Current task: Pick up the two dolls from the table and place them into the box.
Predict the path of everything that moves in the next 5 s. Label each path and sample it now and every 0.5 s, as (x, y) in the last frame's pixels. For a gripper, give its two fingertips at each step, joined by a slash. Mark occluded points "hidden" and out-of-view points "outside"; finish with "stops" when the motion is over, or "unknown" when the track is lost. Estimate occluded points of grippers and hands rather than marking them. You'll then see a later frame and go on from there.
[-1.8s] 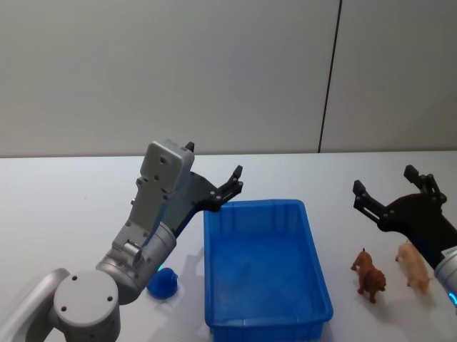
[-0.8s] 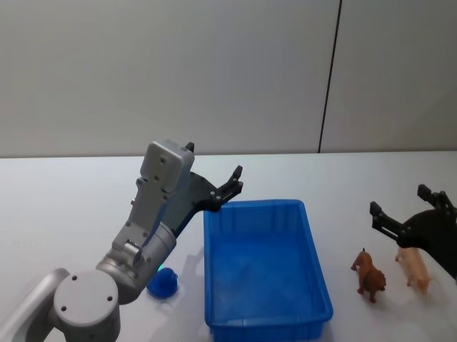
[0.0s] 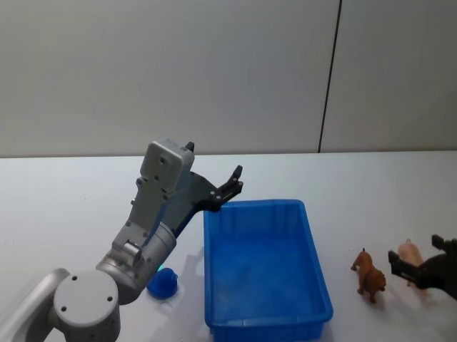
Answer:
pink toy pig: (413, 266) (413, 266) (413, 266) (413, 258) (401, 231) (367, 206) (322, 216) (277, 247) (241, 271) stops
robot's right gripper: (391, 258)/(432, 242) (389, 279)/(428, 264) (393, 285)/(424, 274) (406, 274)/(421, 269) (397, 246)/(412, 239) (362, 217)/(376, 209) (313, 214)/(326, 204) (269, 233)/(293, 209) (288, 231)/(320, 202) (328, 245)/(362, 218) (348, 264)/(382, 238)

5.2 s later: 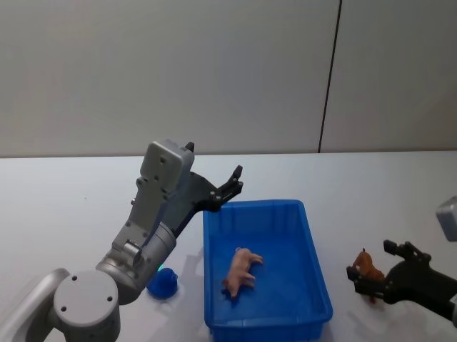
pink toy pig: (241, 271) (241, 271) (241, 271) (241, 271) (241, 271) (241, 271) (232, 271) (226, 271) stops
brown toy lion: (369, 275) (369, 275) (369, 275) (366, 272) (352, 247) (325, 212) (300, 256) (288, 294) stops
robot's left gripper: (192, 144)/(237, 167) (192, 144)/(237, 167) (192, 144)/(237, 167) (192, 144)/(237, 167) (192, 144)/(237, 167) (192, 144)/(237, 167) (192, 144)/(237, 167) (192, 144)/(237, 167) (192, 144)/(237, 167) (187, 146)/(232, 169) (150, 173)/(197, 193)
robot's right gripper: (350, 273)/(385, 247) (356, 294)/(390, 270) (359, 297)/(389, 278) (362, 289)/(377, 280) (354, 267)/(369, 257) (326, 232)/(340, 220) (278, 230)/(298, 208) (277, 237)/(308, 204) (315, 237)/(347, 206) (338, 236)/(370, 206) (344, 235)/(376, 206)

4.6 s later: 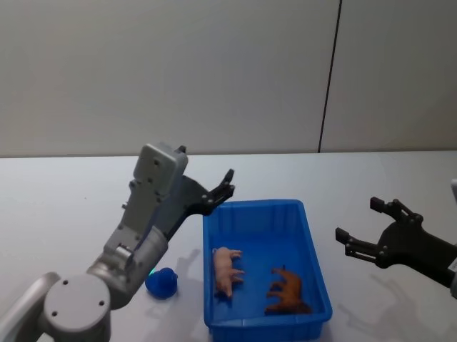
blue rubber duck: (162, 284) (162, 284) (162, 284) (162, 284) (162, 284) (163, 284) (166, 284) (166, 266) (186, 221) (232, 258) (270, 262)
robot's left gripper: (182, 148)/(228, 171) (142, 183)/(189, 203) (130, 221)/(175, 241) (135, 241)/(175, 263) (143, 255)/(179, 278) (149, 263)/(183, 287) (160, 272)/(180, 288) (161, 257)/(178, 271) (185, 208)/(200, 220) (230, 188)/(249, 205) (241, 176)/(277, 206)

